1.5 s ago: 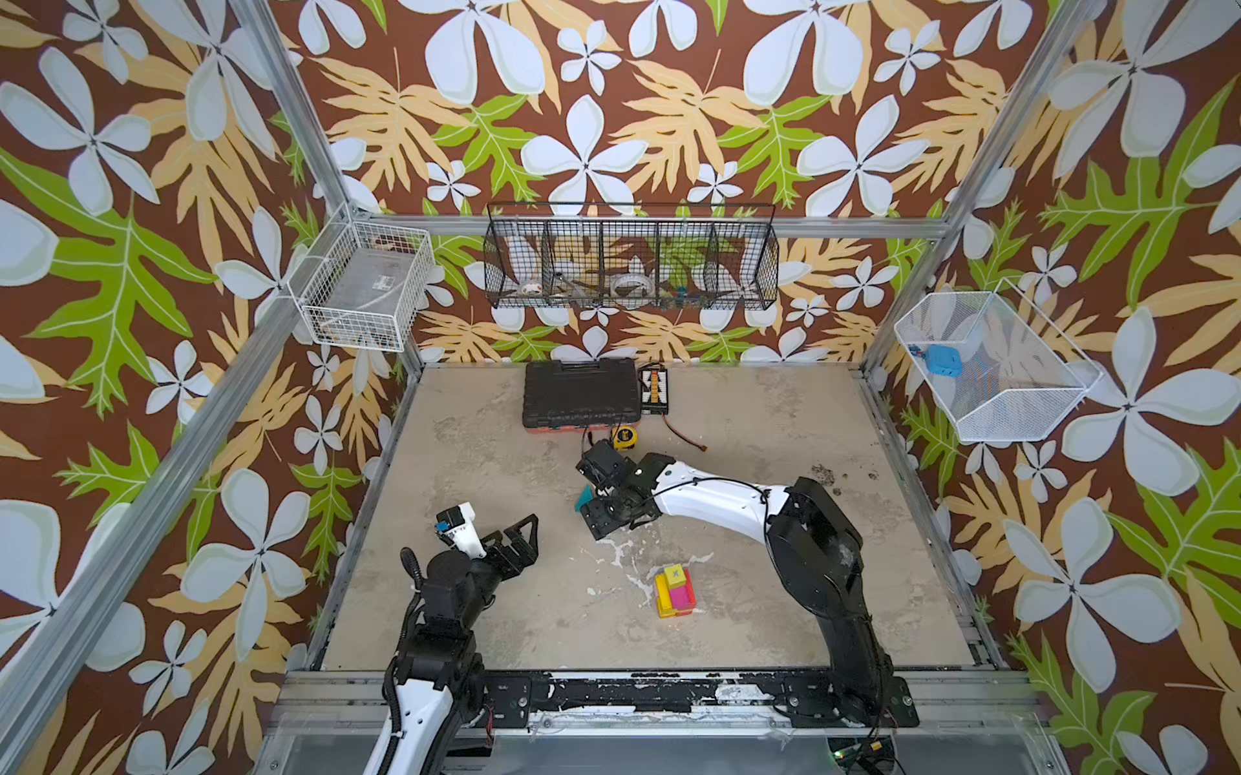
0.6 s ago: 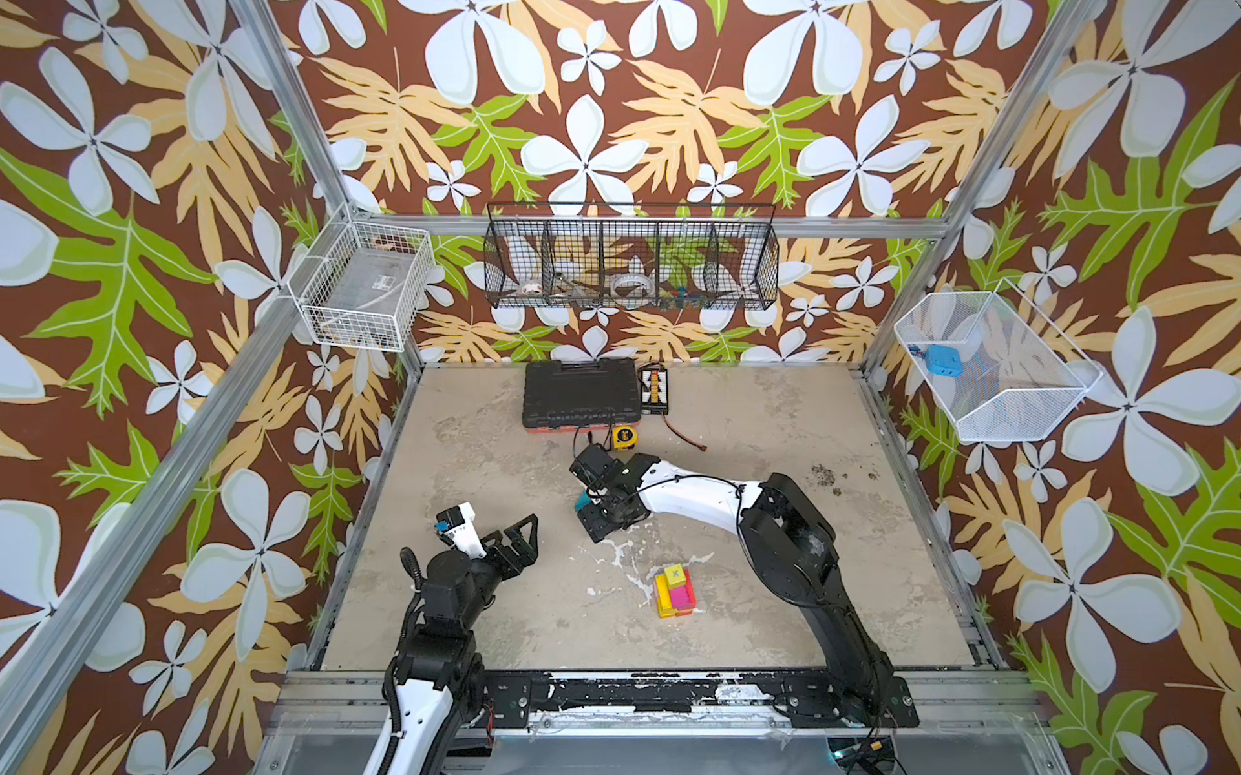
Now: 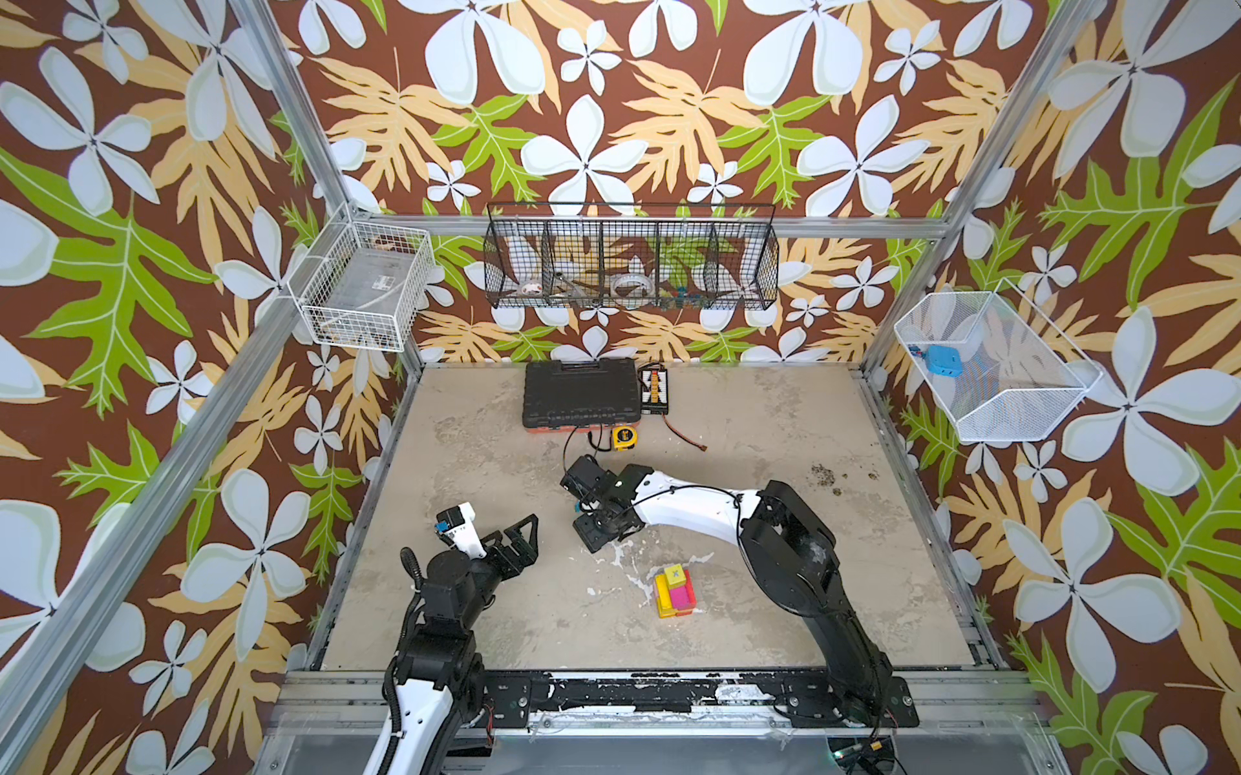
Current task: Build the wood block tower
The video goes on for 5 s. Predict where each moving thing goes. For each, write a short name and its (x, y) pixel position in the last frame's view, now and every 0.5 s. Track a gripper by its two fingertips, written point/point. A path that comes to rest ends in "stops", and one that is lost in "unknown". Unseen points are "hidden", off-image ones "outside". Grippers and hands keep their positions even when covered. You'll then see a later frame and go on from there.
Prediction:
robot's left gripper: (500, 533)/(535, 518) (500, 533)/(535, 518) (503, 512)/(527, 485) (517, 520)/(543, 489) (517, 514)/(542, 486) (515, 518)/(541, 492) (516, 517)/(541, 493) (533, 532)/(564, 509) (522, 512)/(556, 501) (530, 519)/(562, 511) (531, 519)/(563, 511)
robot's right gripper: (587, 539)/(611, 522) (591, 530)/(606, 520) (597, 526)/(606, 521) (604, 521)/(614, 515) (628, 518)/(638, 513) (657, 512)/(668, 507) (715, 539)/(728, 535) (727, 587)/(739, 583) (705, 614)/(717, 608) (685, 611)/(698, 605) (674, 607)/(687, 602)

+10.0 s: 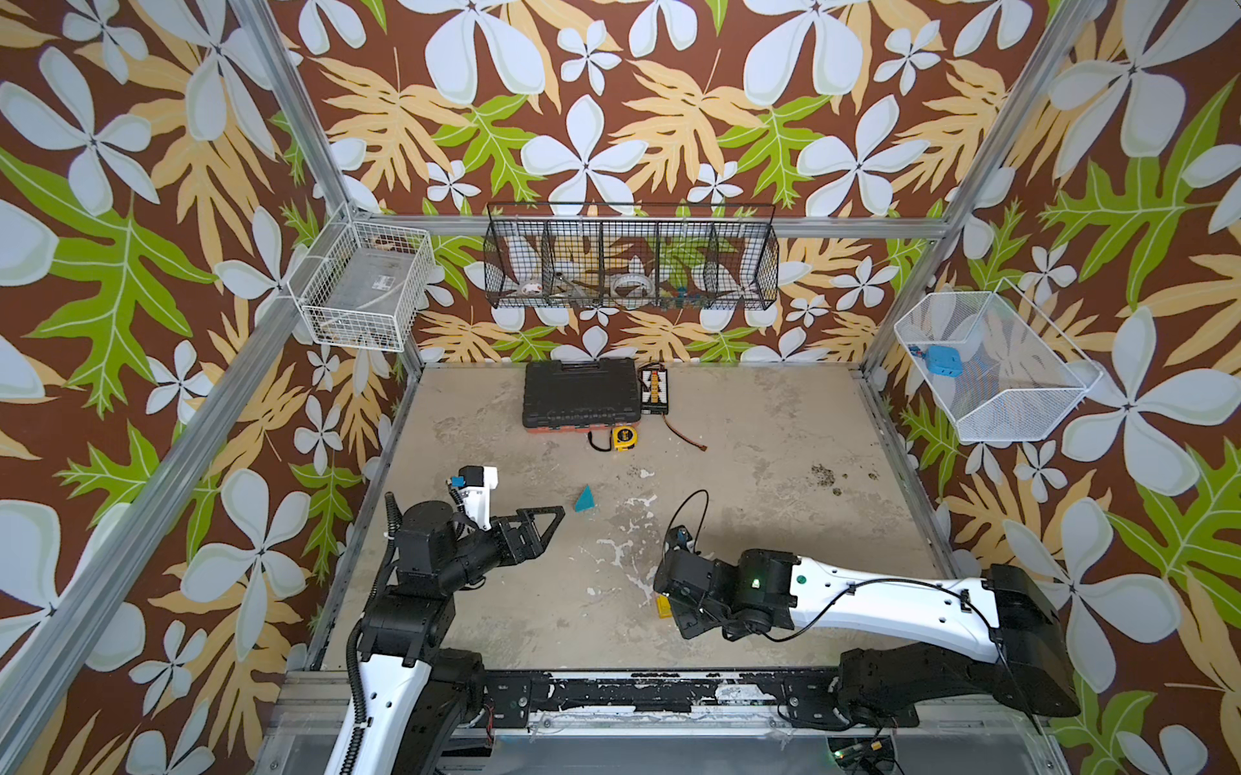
teal triangular block: (584, 500) hidden hidden (584, 500) hidden hidden hidden hidden hidden (774, 510) hidden
robot's right gripper: (678, 610)/(692, 604) (653, 578)/(687, 563) (585, 501)/(624, 492) (569, 491)/(608, 485) (590, 501)/(617, 497) (614, 501)/(631, 498) (649, 496)/(660, 494) (758, 503)/(769, 501) (767, 508)/(781, 504) (761, 509)/(781, 504) (769, 506)/(795, 506)

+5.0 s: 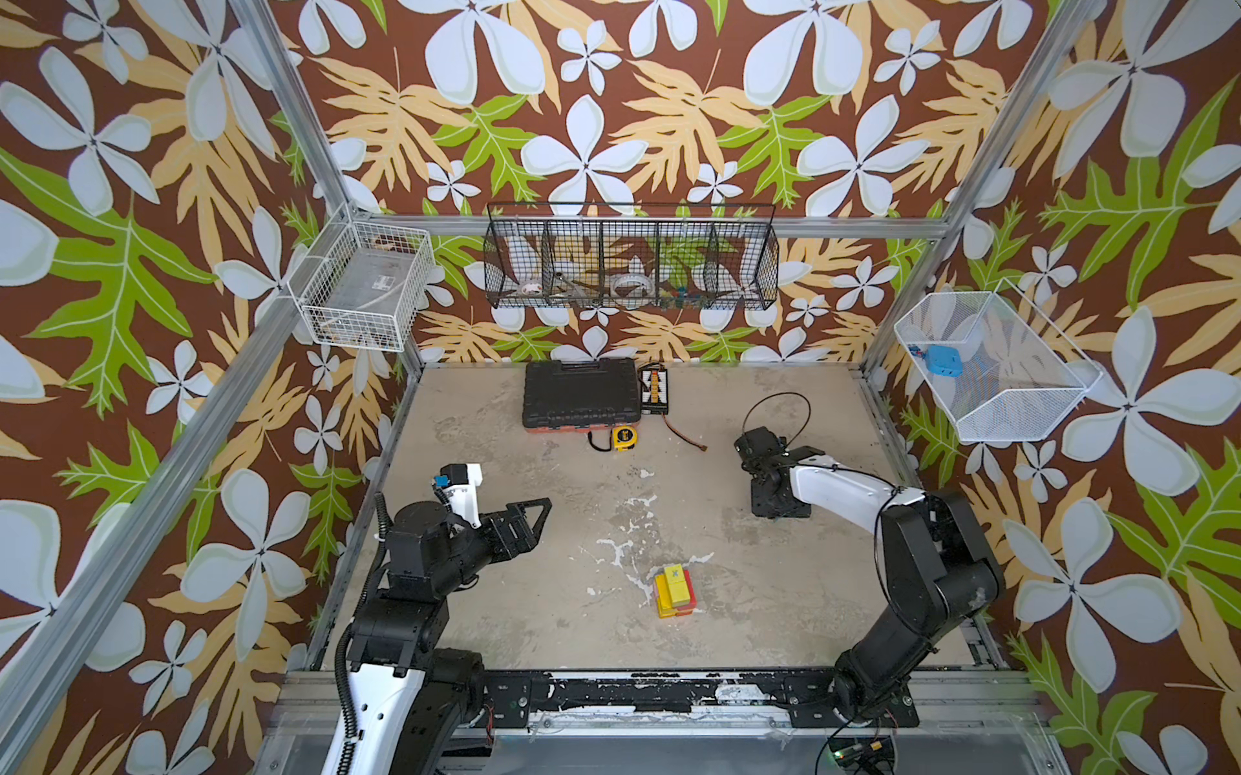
robot's right gripper: (769, 506)/(795, 506) (764, 504)/(790, 507) (768, 504)/(788, 506) (779, 505)/(788, 506) (783, 509)/(792, 507) (774, 514)/(788, 511) (763, 512)/(785, 507) (748, 505)/(786, 504) (751, 511)/(776, 514) (758, 510)/(771, 512) (752, 506)/(763, 506)

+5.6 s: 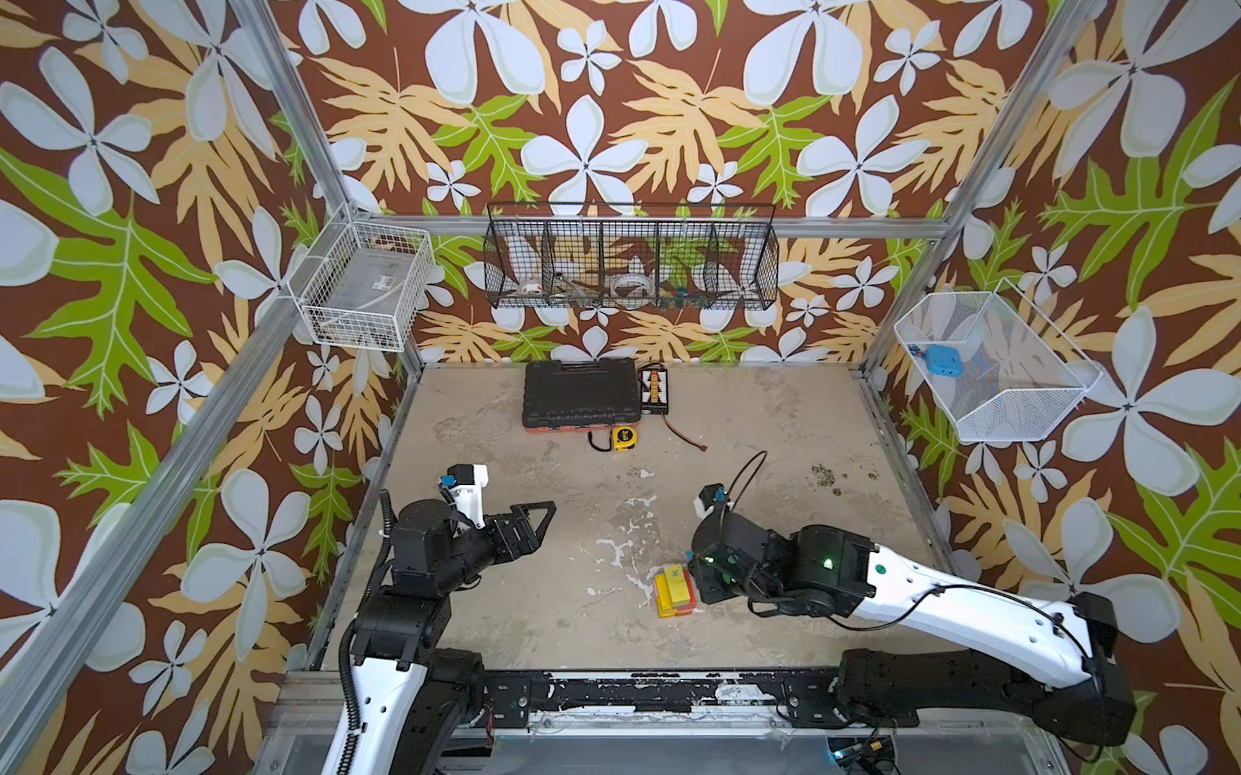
robot's left gripper: (519, 516)/(554, 505) (518, 516)/(554, 506) (518, 516)/(554, 506) (518, 516)/(554, 506) (518, 516)/(554, 506) (518, 516)/(554, 506) (518, 516)/(554, 507) (518, 516)/(554, 507) (518, 516)/(554, 507) (507, 511)/(541, 488) (440, 496)/(487, 473)
robot's right gripper: (692, 567)/(703, 565) (672, 584)/(685, 581) (670, 584)/(683, 581) (669, 581)/(681, 578) (665, 581)/(684, 576) (666, 579)/(685, 575) (666, 578)/(687, 573) (665, 579)/(687, 574) (665, 576)/(687, 571) (742, 461)/(797, 472) (806, 475)/(859, 489)

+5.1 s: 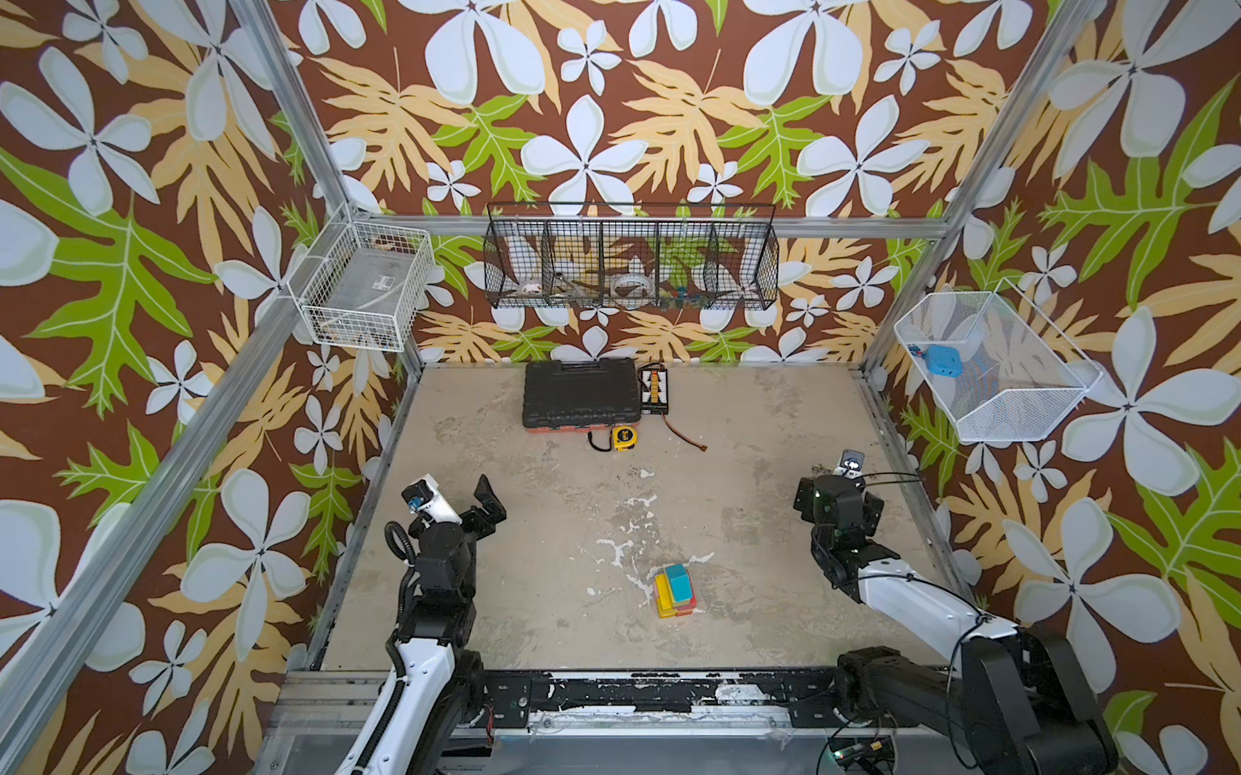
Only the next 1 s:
robot's left gripper: (437, 500)/(484, 478) (438, 499)/(488, 482) (461, 475)/(510, 468)

